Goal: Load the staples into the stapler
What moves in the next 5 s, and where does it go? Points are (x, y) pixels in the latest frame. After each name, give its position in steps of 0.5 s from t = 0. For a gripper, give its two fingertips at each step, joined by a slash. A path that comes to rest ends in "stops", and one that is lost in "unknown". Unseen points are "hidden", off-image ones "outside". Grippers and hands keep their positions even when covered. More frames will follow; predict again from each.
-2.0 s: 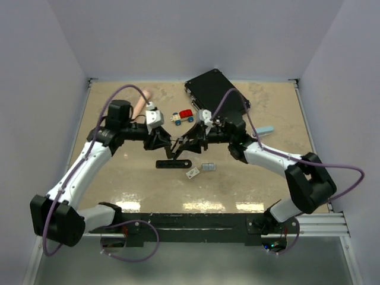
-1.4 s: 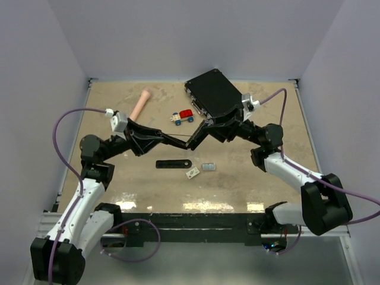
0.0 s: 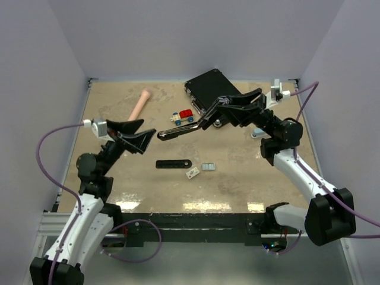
black stapler: (196, 121) (195, 131) (193, 134) (188, 135) (167, 144) (151, 163) (149, 170) (150, 175) (156, 170) (158, 170) (159, 172)
robot's left gripper: (143, 120)/(154, 129) (190, 107)/(196, 127) (210, 121)/(211, 131) (210, 125)/(211, 127) (182, 139)/(183, 141) (165, 157)/(166, 159) (164, 165)/(165, 167) (166, 174)/(166, 176) (171, 168)/(172, 170) (174, 171)/(174, 173) (173, 163)/(174, 177)
robot's right gripper: (218, 105)/(219, 97) (215, 116)/(216, 108) (215, 120)/(216, 112) (214, 121)/(216, 113) (217, 129)/(228, 113) (219, 133)/(233, 121) (219, 136)/(233, 124) (218, 137)/(232, 126) (218, 138)/(234, 127) (227, 126)/(246, 125) (242, 122)/(263, 126)

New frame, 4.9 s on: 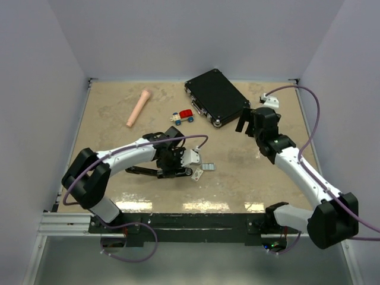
light blue stapler: hidden hidden (263, 131) (260, 136) hidden (196, 145) (197, 146) (198, 147) (198, 147) (197, 142) (194, 125)
robot's left gripper: (173, 165)/(174, 177) (170, 143)/(179, 163) (164, 138)/(178, 156) (165, 139)/(178, 156) (165, 138)/(179, 155) (165, 138)/(178, 156) (177, 127)/(185, 147) (201, 127)/(199, 146) (209, 142)/(206, 152) (207, 145)/(205, 150) (197, 119)/(198, 126)
robot's right gripper: (240, 123)/(261, 127) (248, 124)/(267, 130) (254, 130)/(264, 136) (255, 136)/(260, 138) (210, 144)/(216, 142) (199, 154)/(204, 146) (203, 139)/(220, 126) (245, 130)/(268, 133) (250, 132)/(272, 135) (244, 132)/(267, 133) (214, 144)/(230, 128)

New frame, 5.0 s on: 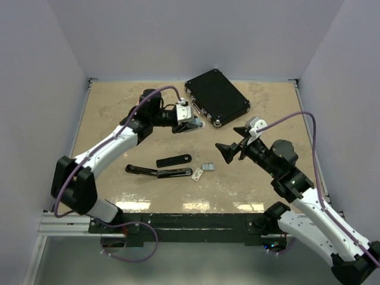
light blue stapler: (194, 125) (193, 133) (192, 136) (192, 136) (190, 134) (188, 129) (185, 124) (191, 131) (204, 147) (207, 153) (206, 155)
robot's left gripper: (198, 119)/(198, 126) (194, 126)/(195, 134) (193, 128)/(194, 136) (193, 129)/(193, 137) (172, 117)/(174, 125) (153, 114)/(156, 118) (156, 108)/(160, 111) (173, 117)/(177, 121) (192, 135)/(195, 139) (196, 138)/(198, 142) (194, 141)/(197, 145)
robot's right gripper: (216, 144)/(233, 128) (199, 144)/(206, 125) (197, 141)/(199, 131) (197, 141)/(198, 134) (208, 133)/(210, 125) (227, 110)/(228, 110) (214, 110)/(214, 110) (211, 125)/(212, 125) (212, 135)/(212, 134) (215, 140)/(215, 140) (215, 143)/(216, 142)

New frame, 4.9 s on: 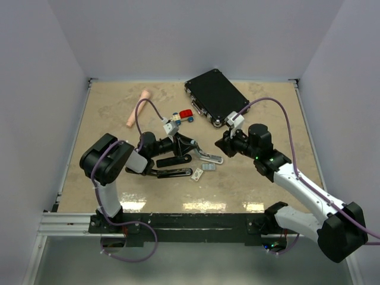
robot's left gripper: (194, 141)/(197, 145) (193, 141)/(196, 147) (186, 132)/(194, 145) (151, 117)/(170, 131) (122, 126)/(145, 133) (114, 129)/(138, 135) (115, 128)/(139, 134) (116, 128)/(140, 135) stops
robot's right gripper: (215, 143)/(216, 142) (216, 145)/(218, 142) (214, 149)/(220, 144) (198, 167)/(205, 162) (180, 177)/(190, 165) (173, 172)/(183, 160) (174, 186)/(182, 173) (175, 184)/(184, 172) (198, 169)/(210, 163) (201, 167)/(211, 164) (204, 172)/(211, 170)

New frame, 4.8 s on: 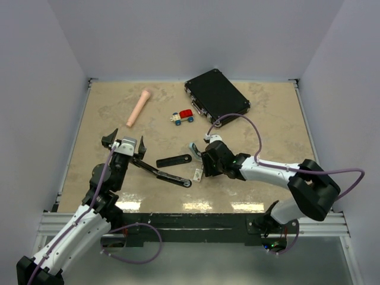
robot's right gripper: (204, 171)/(212, 169) (207, 172)/(209, 171) (209, 178)/(210, 178) (207, 174)/(220, 171) (204, 180)/(217, 175) (198, 185)/(209, 178) (202, 171)/(207, 168) (203, 175)/(207, 172) (205, 176)/(209, 174) (204, 178)/(207, 176) (205, 176)/(206, 175)

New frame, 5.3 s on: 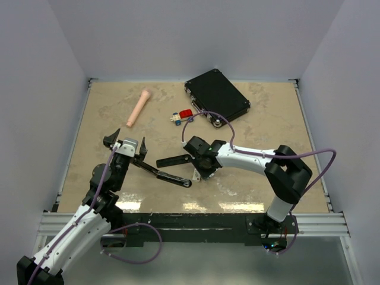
robot's left gripper: (120, 129)/(143, 136) (118, 128)/(142, 136) (108, 128)/(132, 133) stops
robot's right gripper: (205, 175)/(206, 174) (195, 167)/(196, 166) (179, 172)/(180, 171) (173, 174)/(174, 173) stops

